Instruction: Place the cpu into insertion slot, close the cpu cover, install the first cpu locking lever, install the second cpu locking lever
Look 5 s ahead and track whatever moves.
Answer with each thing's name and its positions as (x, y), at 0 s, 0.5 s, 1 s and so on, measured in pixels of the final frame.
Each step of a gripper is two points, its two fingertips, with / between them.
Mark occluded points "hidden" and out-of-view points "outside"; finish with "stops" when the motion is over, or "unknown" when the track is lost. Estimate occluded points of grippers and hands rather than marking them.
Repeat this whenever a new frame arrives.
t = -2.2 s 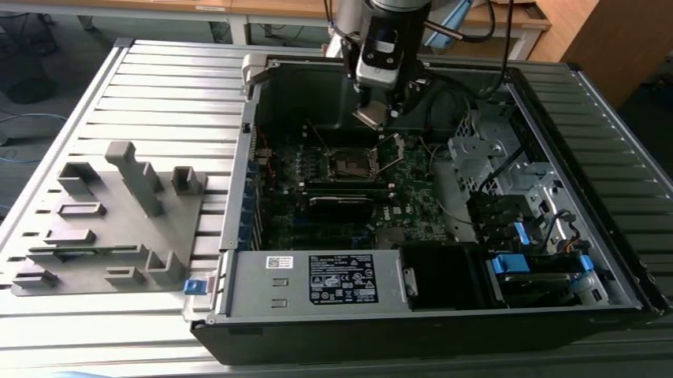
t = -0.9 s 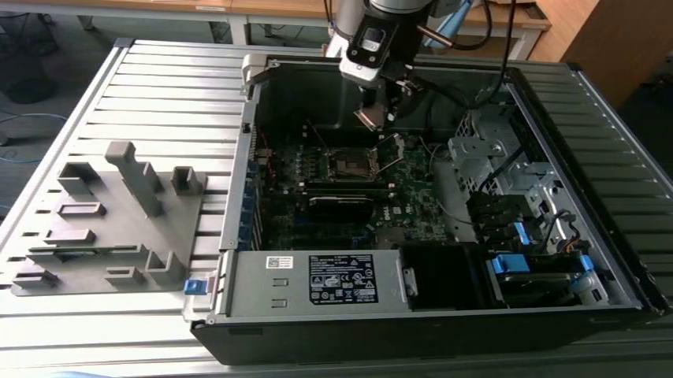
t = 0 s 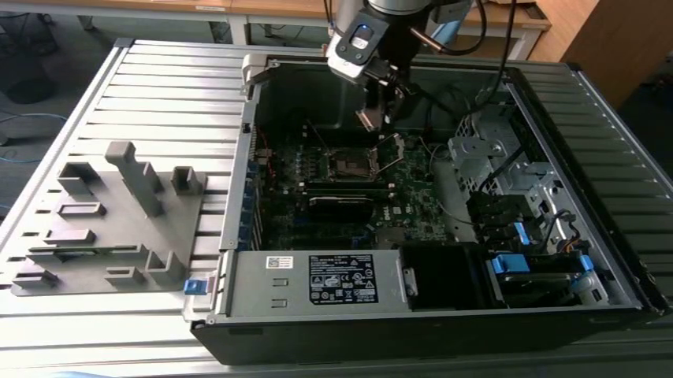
silver CPU chip: (373, 118) (373, 118) (373, 119) (373, 119) (373, 119) (373, 119) (367, 119) (362, 120) (360, 121) stops
gripper: (386, 130)/(373, 111) (385, 131)/(375, 112) (384, 132)/(376, 112) (384, 133)/(377, 113) (384, 133)/(377, 113) (383, 133)/(376, 113) (378, 133)/(371, 113) (371, 134)/(365, 114) (370, 134)/(364, 114) stops

